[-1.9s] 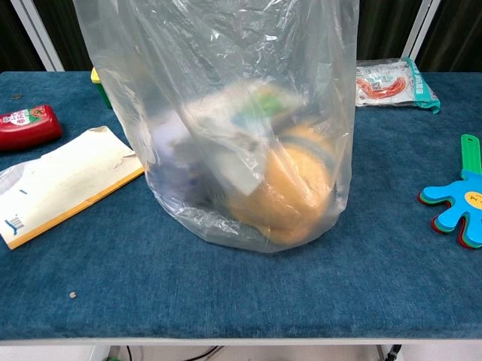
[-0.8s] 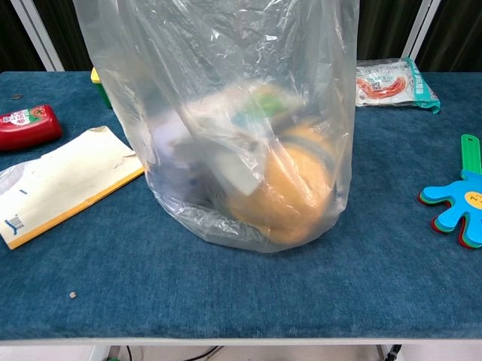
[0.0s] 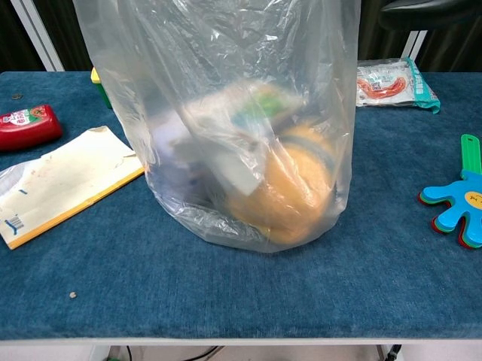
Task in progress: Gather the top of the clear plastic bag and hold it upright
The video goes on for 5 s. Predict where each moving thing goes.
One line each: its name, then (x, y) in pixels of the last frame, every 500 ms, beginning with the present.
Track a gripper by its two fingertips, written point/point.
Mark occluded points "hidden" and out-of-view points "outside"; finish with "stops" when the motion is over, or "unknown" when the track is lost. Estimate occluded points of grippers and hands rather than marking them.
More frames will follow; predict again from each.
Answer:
right gripper: (380, 18)/(392, 0) (326, 11)/(341, 0) (284, 15)/(301, 0) outside outside outside outside outside outside outside outside

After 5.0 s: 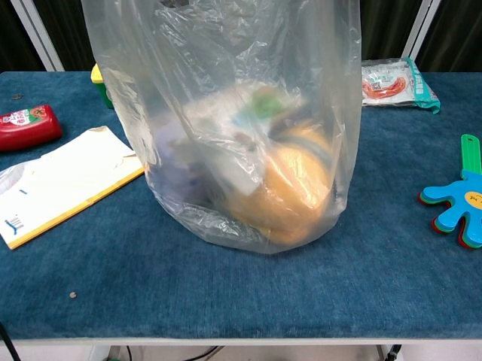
clear plastic bag with items inside: (234, 114) (236, 115) (236, 114) (238, 114) (242, 114) (249, 111) (249, 113) (243, 116) stops

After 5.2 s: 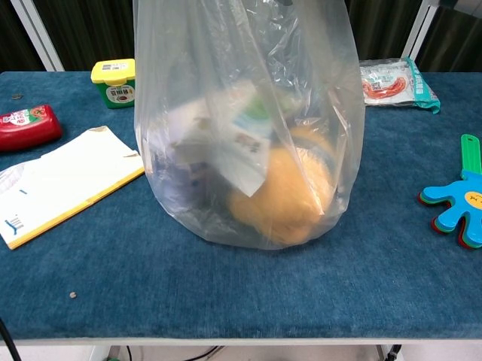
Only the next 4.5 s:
clear plastic bag with items inside: (246, 116) (242, 118) (240, 118) (239, 119) (238, 119) (239, 116) (239, 113) (239, 110) (239, 104) (236, 96)

